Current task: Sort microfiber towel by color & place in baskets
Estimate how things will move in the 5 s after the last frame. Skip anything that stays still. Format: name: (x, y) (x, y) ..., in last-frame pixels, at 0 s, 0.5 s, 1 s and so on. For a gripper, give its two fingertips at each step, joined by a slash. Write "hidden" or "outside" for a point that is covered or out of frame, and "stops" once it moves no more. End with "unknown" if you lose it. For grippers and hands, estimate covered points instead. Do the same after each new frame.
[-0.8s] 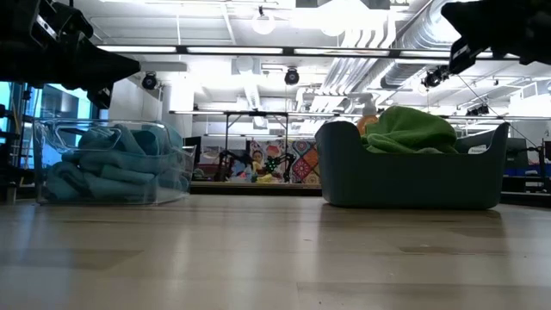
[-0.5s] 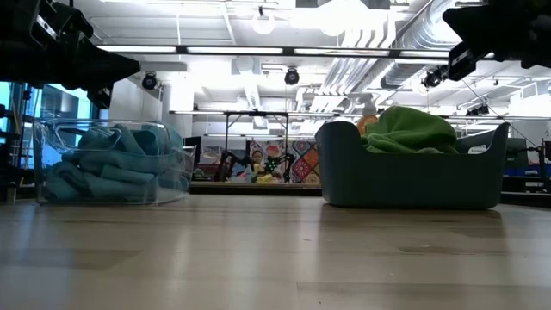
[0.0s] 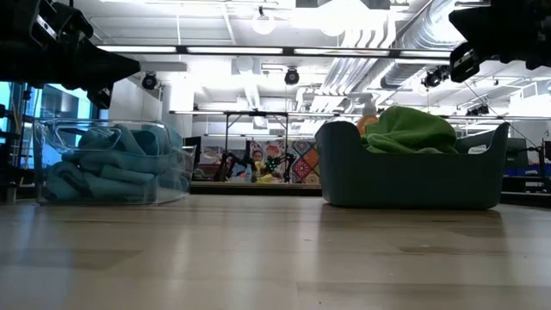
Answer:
robot's right gripper: (449, 19)/(449, 19) (441, 37)/(441, 37) (428, 97)/(428, 97) (428, 97)/(428, 97) (431, 70)/(431, 70) (435, 73)/(435, 73) stops

